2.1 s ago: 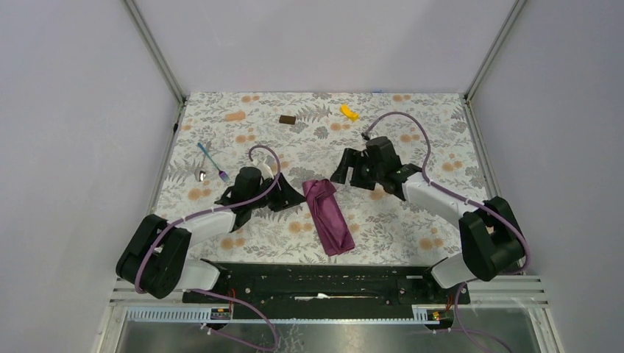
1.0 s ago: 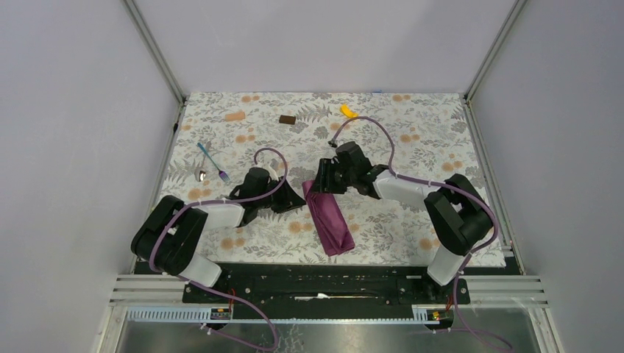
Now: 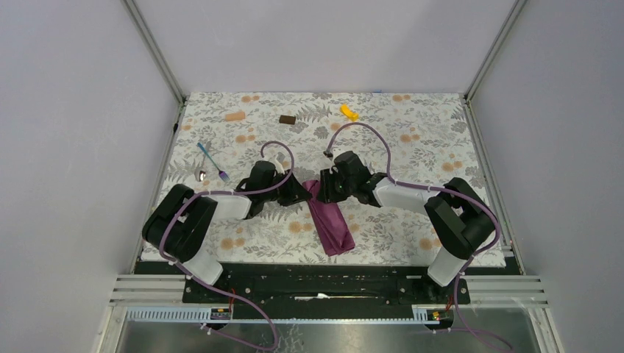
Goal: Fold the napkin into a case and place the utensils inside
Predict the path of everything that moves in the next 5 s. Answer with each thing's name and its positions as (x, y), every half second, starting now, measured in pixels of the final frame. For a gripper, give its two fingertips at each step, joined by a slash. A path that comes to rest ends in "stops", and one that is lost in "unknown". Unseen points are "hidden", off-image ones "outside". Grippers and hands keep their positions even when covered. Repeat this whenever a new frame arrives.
robot's right gripper: (317, 198)/(324, 197) (323, 216)/(324, 216) (322, 220)/(331, 216) (313, 198)/(323, 194) (313, 198)/(320, 195) (310, 200)/(319, 196) (318, 199)/(318, 199) stops

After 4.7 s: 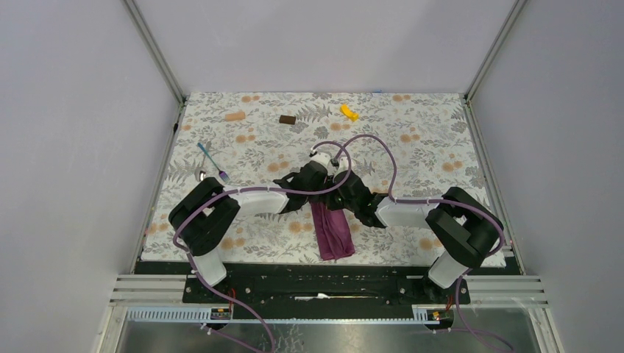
purple cloth napkin: (331, 221) (329, 221) (328, 220) (327, 219) (324, 217) (324, 216) (327, 217) (324, 217) (321, 216) stops
robot's left gripper: (315, 189)/(316, 190) (316, 186)/(316, 186) (315, 186)/(315, 186) (315, 186)/(315, 186) (314, 187)/(314, 187) (308, 186)/(308, 186) (305, 188)/(305, 188) (306, 188)/(306, 188) (304, 187)/(304, 187) (303, 188)/(303, 188) (297, 189)/(305, 189)
robot's right gripper: (322, 197)/(322, 197) (319, 199)/(319, 199) (317, 196)/(317, 196) (313, 195)/(321, 194) (317, 192)/(317, 192) (309, 190)/(314, 191) (315, 185)/(315, 185) (302, 190)/(302, 190) (309, 189)/(312, 190) (302, 192)/(302, 192) (312, 192)/(317, 191)

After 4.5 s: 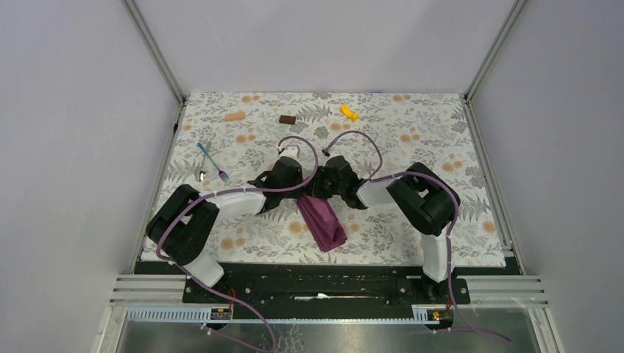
robot's left gripper: (303, 188)/(303, 188) (297, 189)/(305, 189) (287, 199)/(299, 196) (291, 218)/(299, 214) (280, 194)/(285, 190) (285, 189)/(288, 187) (290, 187)/(293, 185) (292, 189)/(295, 187) (296, 189)/(299, 187) (292, 192)/(297, 189) (297, 219)/(304, 215)
robot's right gripper: (303, 192)/(303, 192) (313, 192)/(318, 191) (324, 211)/(330, 209) (316, 218)/(328, 212) (306, 194)/(306, 194) (299, 191)/(299, 191) (297, 187)/(297, 187) (309, 181)/(309, 181) (300, 185)/(300, 185) (308, 185)/(315, 185) (315, 227)/(330, 217)

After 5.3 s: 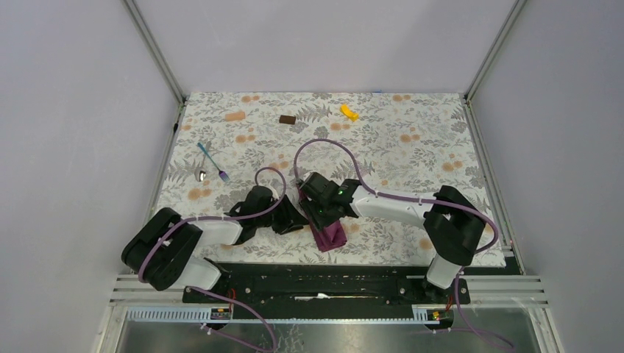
robot's left gripper: (303, 226)/(309, 222) (309, 226)/(311, 224) (311, 226)/(312, 225) (313, 225)/(314, 224) (312, 227)/(314, 224) (312, 225)/(317, 221) (313, 224)/(317, 220) (308, 225)/(312, 222) (315, 223)/(316, 223) (314, 225)/(315, 223) (299, 204)/(299, 204)

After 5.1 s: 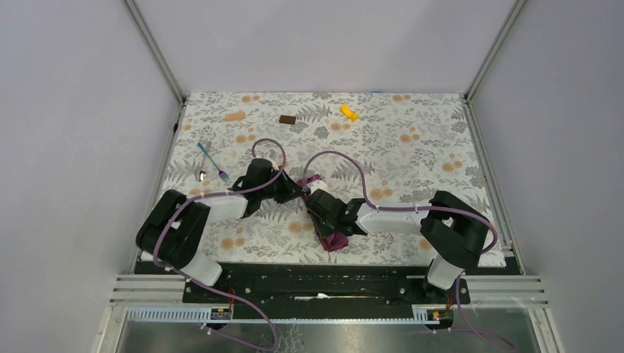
purple cloth napkin: (323, 215) (323, 215) (323, 215) (324, 215) (322, 213) (315, 224) (327, 222) (351, 208) (360, 202) (358, 201) (347, 198)
robot's left gripper: (305, 192)/(305, 192) (301, 182)/(302, 181) (308, 184)/(308, 184) (306, 185)/(306, 185) (302, 185)/(304, 182) (268, 143)/(276, 139) (279, 174)/(287, 170) (317, 190)/(323, 188) (344, 180)/(348, 178) (339, 181)/(344, 179) (326, 192)/(332, 190)
robot's right gripper: (320, 229)/(321, 228) (320, 228)/(320, 228) (318, 229)/(322, 227) (309, 226)/(326, 213) (318, 214)/(318, 214) (306, 224)/(306, 224) (326, 216)/(326, 216) (352, 191)/(361, 198) (363, 217)/(379, 217) (366, 237)/(368, 237) (373, 212)/(382, 215)

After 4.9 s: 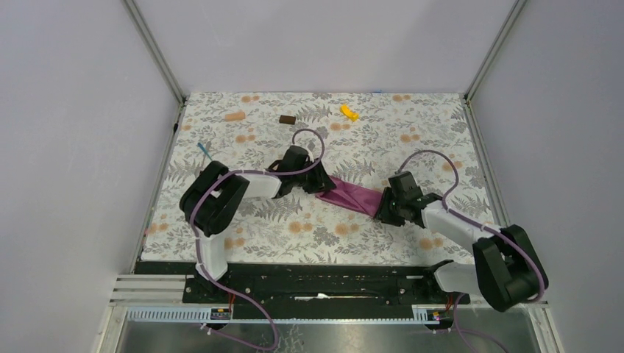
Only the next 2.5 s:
purple cloth napkin: (351, 197) (323, 205) (305, 214) (294, 219) stops
robot's left gripper: (329, 188)/(335, 186) (311, 224)/(317, 220) (292, 234)/(302, 230) (278, 217)/(293, 212) (254, 196)/(273, 187) (199, 173)/(215, 159)
robot's right gripper: (375, 217)/(382, 220) (337, 188)/(349, 188) (295, 198)/(311, 194) (304, 232)/(314, 232) (295, 233)/(309, 233) (319, 224)/(337, 220)

